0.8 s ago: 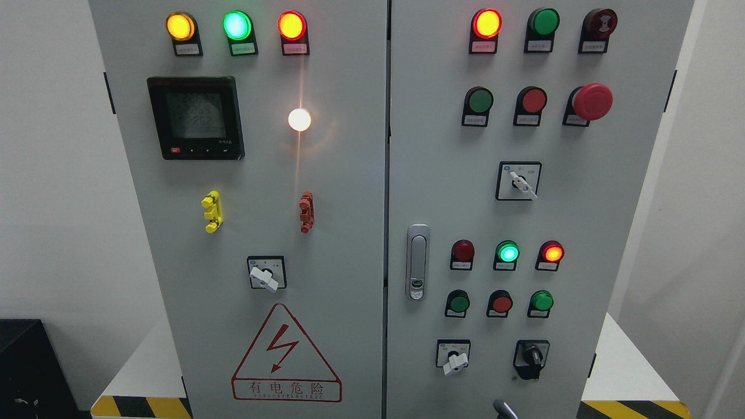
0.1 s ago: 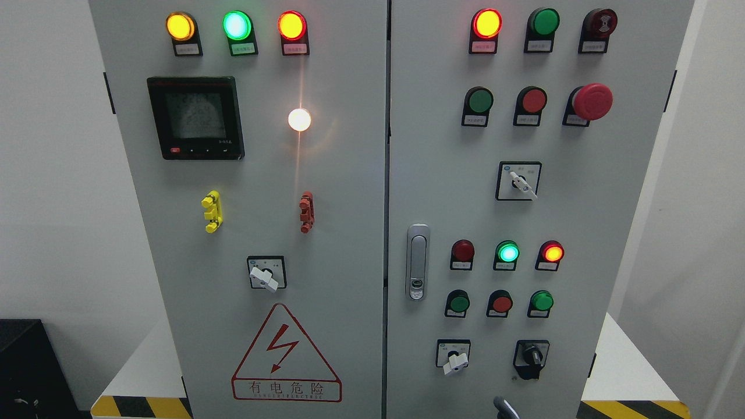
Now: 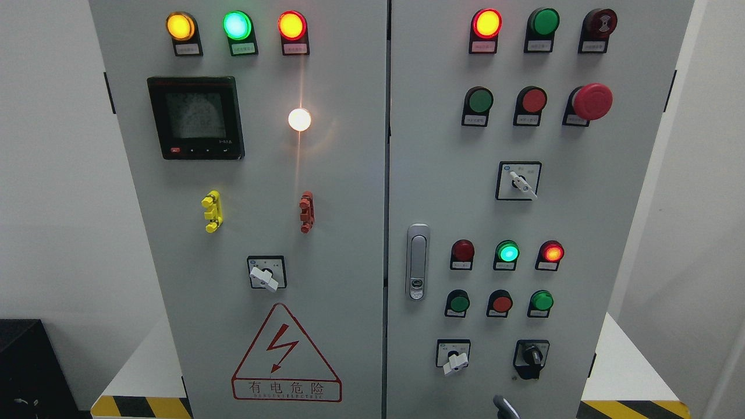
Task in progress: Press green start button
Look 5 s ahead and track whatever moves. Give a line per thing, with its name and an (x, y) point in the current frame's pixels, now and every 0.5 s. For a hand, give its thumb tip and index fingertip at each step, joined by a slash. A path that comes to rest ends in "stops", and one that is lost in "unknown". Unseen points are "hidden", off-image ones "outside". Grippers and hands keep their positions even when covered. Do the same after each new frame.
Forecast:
robot hand: (489, 418)/(497, 398) (483, 402)/(509, 381) (469, 418)/(497, 363) (457, 405)/(489, 341) (445, 390)/(480, 318) (439, 375)/(470, 309) (434, 369)/(463, 305) (431, 367)/(460, 303) (430, 371)/(457, 306) (429, 378)/(453, 311) (448, 381)/(471, 329)

